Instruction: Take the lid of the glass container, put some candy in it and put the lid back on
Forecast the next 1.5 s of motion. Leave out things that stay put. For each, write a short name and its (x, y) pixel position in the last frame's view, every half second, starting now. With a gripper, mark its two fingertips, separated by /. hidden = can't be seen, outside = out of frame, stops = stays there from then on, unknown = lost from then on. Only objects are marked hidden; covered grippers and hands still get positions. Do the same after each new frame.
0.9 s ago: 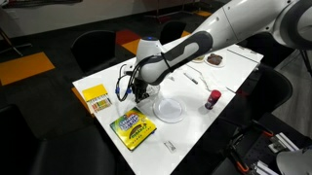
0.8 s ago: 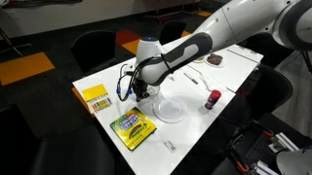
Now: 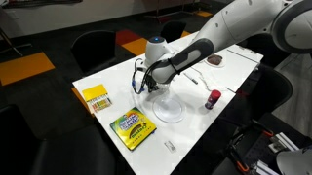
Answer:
clear glass lid: (160, 87) (170, 85) (172, 82) (172, 81)
gripper: (150, 91)/(150, 91) (161, 86)/(161, 86) (162, 82)/(162, 82) (160, 76)/(161, 78)

